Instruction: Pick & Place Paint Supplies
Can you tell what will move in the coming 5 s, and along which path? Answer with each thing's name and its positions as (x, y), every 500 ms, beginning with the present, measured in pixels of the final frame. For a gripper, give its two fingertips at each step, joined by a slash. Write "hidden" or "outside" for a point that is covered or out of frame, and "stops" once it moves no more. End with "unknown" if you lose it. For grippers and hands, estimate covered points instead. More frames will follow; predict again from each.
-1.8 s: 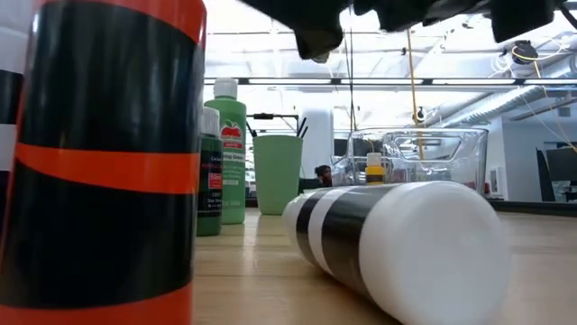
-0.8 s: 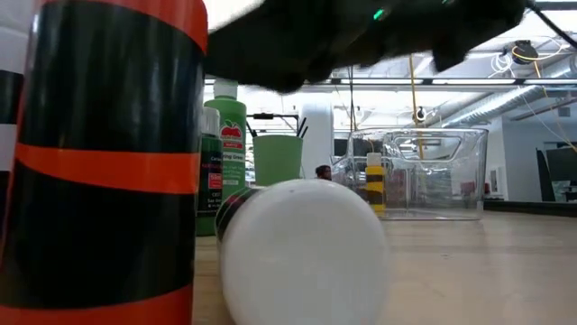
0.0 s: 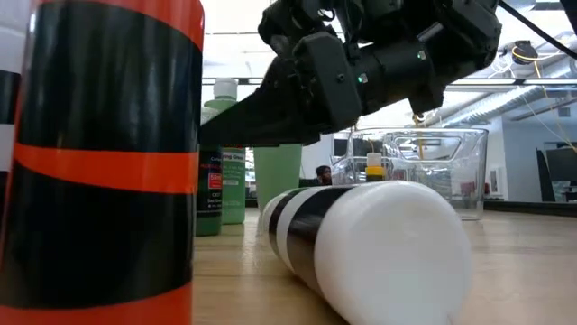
white bottle with black stripes: (368, 250) (358, 251) (336, 253) (339, 253) (357, 251) (351, 252) (344, 253) stops
dark green paint bottle: (204, 173) (207, 154) (227, 82) (376, 27) (398, 153) (396, 166) (394, 179) (396, 183) stops
right gripper: (185, 137)/(197, 139) (194, 95)/(205, 99) (206, 29)/(217, 33) outside (390, 112)/(398, 115) (390, 131)/(398, 133) (390, 149)/(397, 151) (389, 159)/(397, 160) (388, 156)/(397, 158) (370, 122)/(378, 126) (350, 83)/(357, 89)

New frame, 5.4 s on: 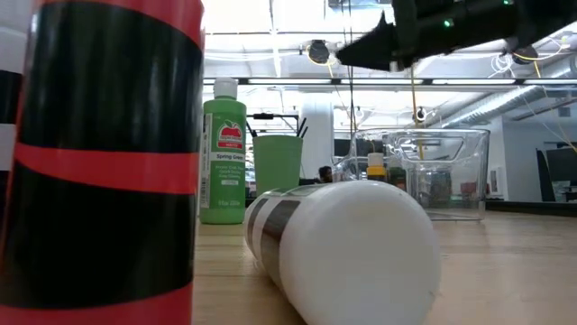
light green paint bottle: (224, 154) (224, 154) (224, 154) (224, 154) (224, 154) (225, 147) (231, 109) (305, 38) (342, 86) (355, 149) (352, 170)
right gripper: (335, 55)/(342, 61) (296, 38)/(307, 44) (257, 21)/(272, 27) (232, 32)/(249, 37) (217, 61)/(234, 66) (207, 77)/(223, 82) (218, 44)/(229, 48) outside outside (343, 106)/(351, 108) (335, 131)/(343, 132)

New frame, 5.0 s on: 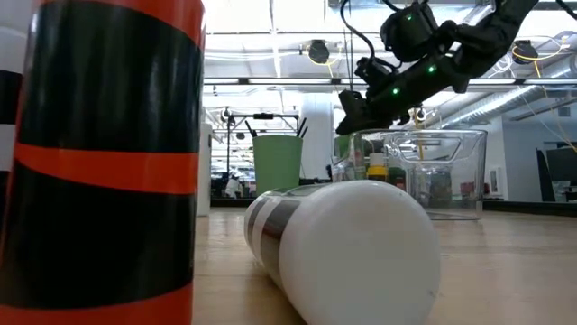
plain white paint bottle: (196, 163) (196, 163) (196, 163) (196, 163) (196, 163) (196, 163) (197, 163) (197, 163) (197, 163) (215, 111) (296, 34)
right gripper: (335, 131)/(343, 132) (324, 100)/(334, 102) (302, 56)/(313, 64) (266, 26)/(276, 39) (222, 56)/(234, 67) (177, 95)/(193, 101) (182, 104)/(197, 107) (186, 112)/(199, 115) (185, 116)/(196, 118) (182, 113)/(193, 116) outside

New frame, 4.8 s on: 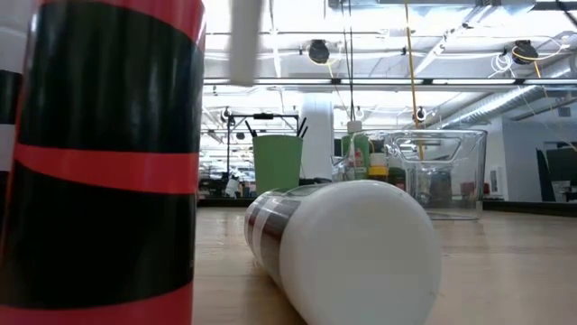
plain white paint bottle: (245, 32) (372, 39) (366, 88) (361, 137) (357, 166) stops
right gripper: outside outside outside outside (347, 87)/(355, 94) (347, 15)/(353, 32) outside outside (158, 5)/(180, 25) outside (99, 59)/(135, 81)

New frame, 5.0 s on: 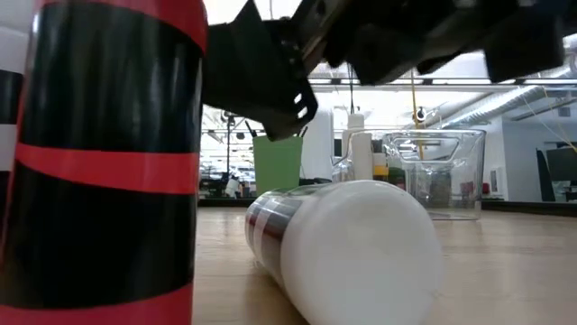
red bottle with black stripes: (105, 161) (105, 158) (222, 63) (368, 57) (406, 137) (396, 163) (383, 183) (381, 184) stops
right gripper: (99, 59)/(135, 81) (102, 30)/(135, 52) outside (402, 61)/(412, 64) (397, 110)/(405, 111) (390, 136)/(398, 137) (369, 156)/(378, 157) (364, 126)/(373, 130) (358, 97)/(368, 103) (267, 18)/(272, 38) (163, 76)/(180, 93)

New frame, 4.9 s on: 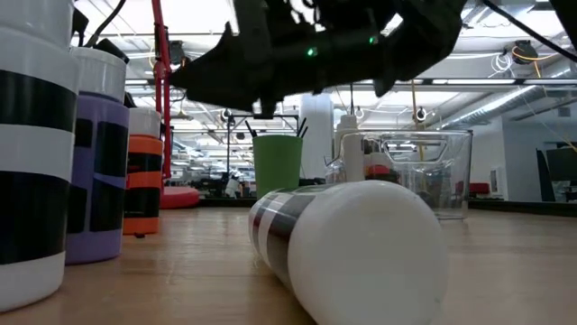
right gripper: (169, 79)/(186, 94) (140, 67)/(159, 91) (137, 116)/(159, 133) (137, 116)/(159, 132) outside (393, 75)/(398, 78) (396, 69)/(401, 72) (400, 60)/(405, 62) stops
left gripper: (157, 121)/(153, 123) (157, 121)/(153, 123) (157, 121)/(153, 123) (157, 121)/(153, 123) (157, 121)/(153, 123) (166, 115)/(162, 117) (159, 108)/(153, 111) (136, 103)/(129, 107) (133, 105)/(124, 109) (130, 107)/(122, 111) (142, 110)/(131, 113)

